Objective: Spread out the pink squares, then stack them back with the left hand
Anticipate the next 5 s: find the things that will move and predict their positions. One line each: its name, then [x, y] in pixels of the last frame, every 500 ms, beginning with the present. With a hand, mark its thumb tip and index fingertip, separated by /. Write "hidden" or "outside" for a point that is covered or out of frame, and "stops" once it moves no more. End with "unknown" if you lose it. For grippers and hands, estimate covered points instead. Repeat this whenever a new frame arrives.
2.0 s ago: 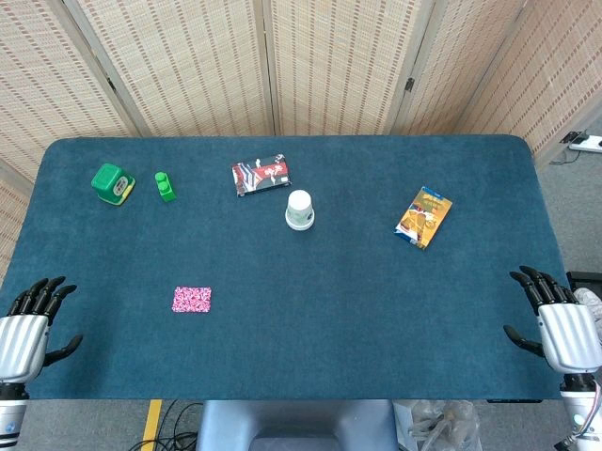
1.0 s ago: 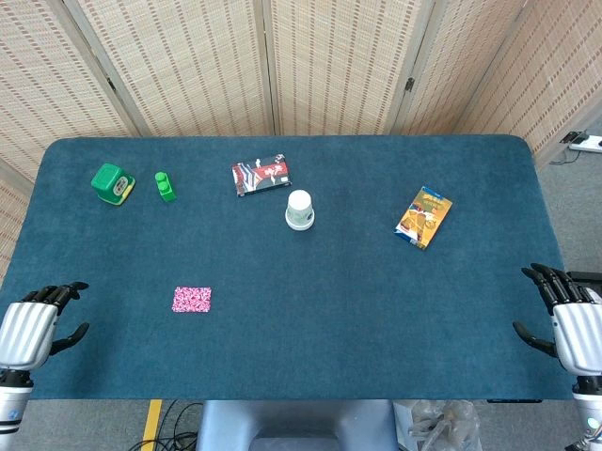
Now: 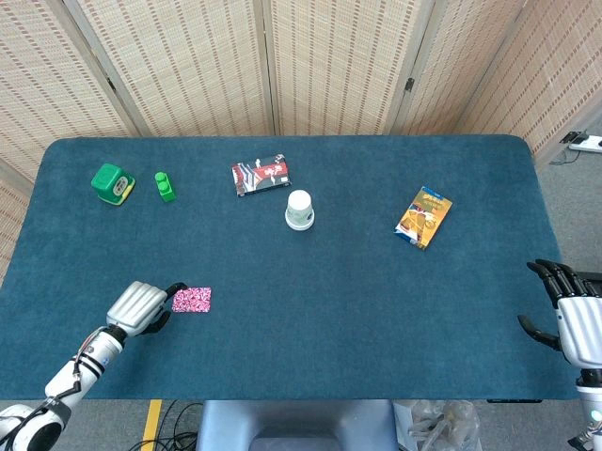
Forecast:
pink patterned card: [192, 300] [192, 300] [192, 302] [184, 325] [182, 330] stops
left robot hand: [169, 313]/[186, 288] [175, 317]/[190, 292] [177, 319]/[193, 297] [173, 336]/[187, 318] [169, 337]/[182, 318] [170, 331]/[183, 312] [169, 336]/[183, 318] [165, 334]/[177, 315] [158, 323]/[169, 303] stops

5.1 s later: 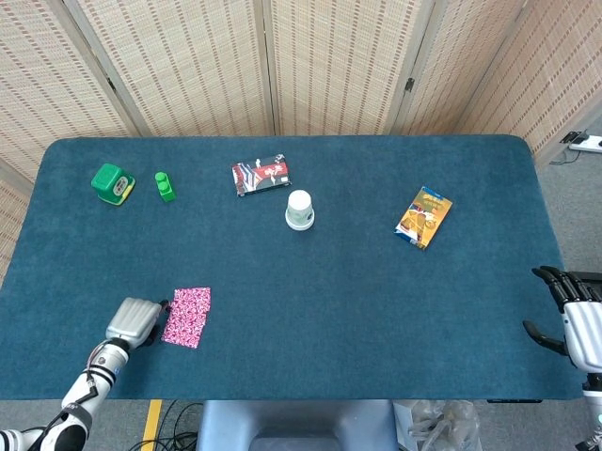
pink patterned card: [182, 334] [196, 337] [211, 343] [211, 343] [211, 343] [209, 343] [207, 342] [207, 342] [205, 343] stops
pink patterned card: [187, 315] [209, 318] [234, 326] stops
pink patterned card: [192, 300] [203, 295] stops
left robot hand: [158, 327]/[168, 308] [178, 331]/[189, 314] [202, 335]/[214, 319] [205, 336]/[219, 319] [210, 356]/[226, 338] [203, 352]/[218, 334] [197, 341]/[211, 323] [201, 336]/[215, 318] [197, 338]/[210, 321] [187, 338]/[199, 321] [191, 328]/[202, 304]
right robot hand: [524, 320]/[531, 270] [527, 322]/[536, 271] [530, 322]/[540, 271] [531, 323]/[541, 272] stops

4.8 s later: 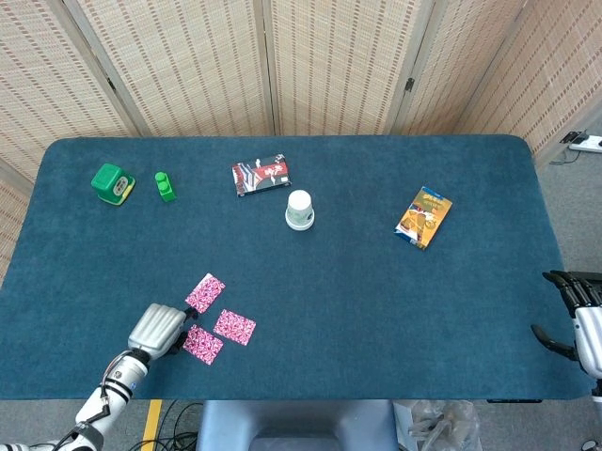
pink patterned card: [205, 293] [205, 293] [205, 293] [205, 293] [205, 293] [203, 291] [202, 290] [202, 290] [203, 292] [201, 294] [198, 311]
left robot hand: [186, 334]/[197, 316] [198, 320]/[211, 288] [207, 312]/[216, 275] [197, 306]/[205, 270] [207, 317]/[218, 279] [196, 308]/[205, 271] [196, 305]/[204, 269] [200, 305]/[206, 273] [200, 306]/[207, 277] [198, 308]/[204, 279] [190, 323]/[203, 296]
right robot hand: [532, 325]/[543, 273] [534, 326]/[545, 274] [536, 326]/[547, 274] [537, 325]/[548, 273] [538, 326]/[550, 274] [538, 326]/[550, 274] [540, 327]/[552, 275] [541, 327]/[555, 276] [542, 328]/[556, 276] [543, 328]/[558, 276] [540, 326]/[553, 274]

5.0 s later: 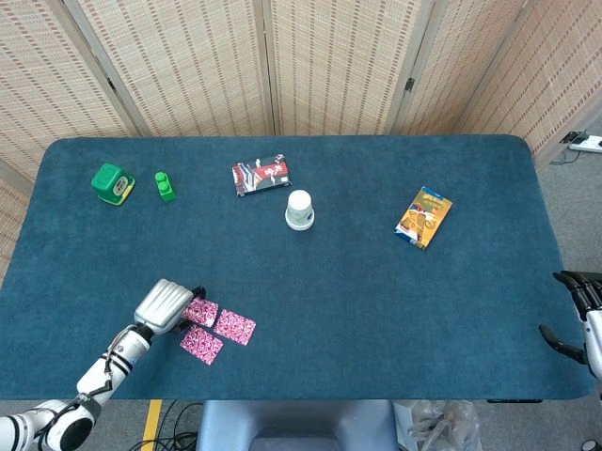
pink patterned card: [198, 311] [201, 338] [202, 344] stops
left robot hand: [190, 323]/[203, 296] [186, 347]/[204, 323] [188, 352]/[206, 328] [189, 352]/[207, 329] [190, 353]/[208, 328] [190, 354]/[208, 327] [203, 350]/[223, 320] [223, 343]/[242, 316] [229, 340]/[245, 314] stops

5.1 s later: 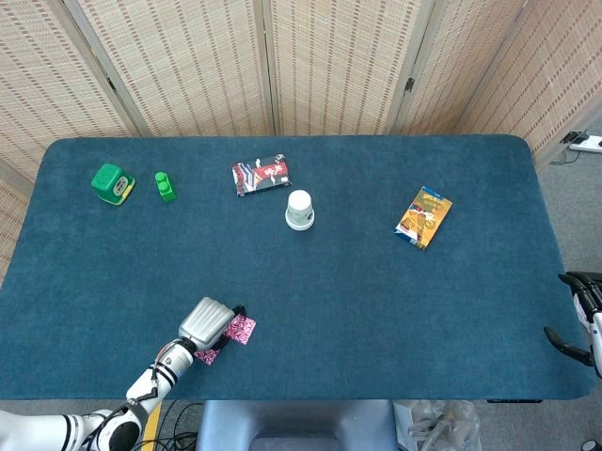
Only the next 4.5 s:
pink patterned card: [235, 327] [236, 326] [235, 327] [231, 325] [212, 333] [204, 342] stops
left robot hand: [229, 338]/[244, 313] [229, 337]/[245, 313] [230, 338]/[245, 314] [225, 335]/[239, 311] [204, 343]/[220, 318] [194, 354]/[212, 328] [193, 355]/[212, 329] [192, 356]/[212, 330] [188, 339]/[204, 309] [142, 312]/[148, 275]
right robot hand: [546, 327]/[559, 275] [546, 328]/[561, 276] [546, 328]/[560, 276] [545, 327]/[559, 275] [542, 326]/[556, 274] [541, 327]/[554, 275] [542, 328]/[555, 275] [542, 328]/[556, 275] [542, 327]/[555, 274] [536, 325]/[543, 271]

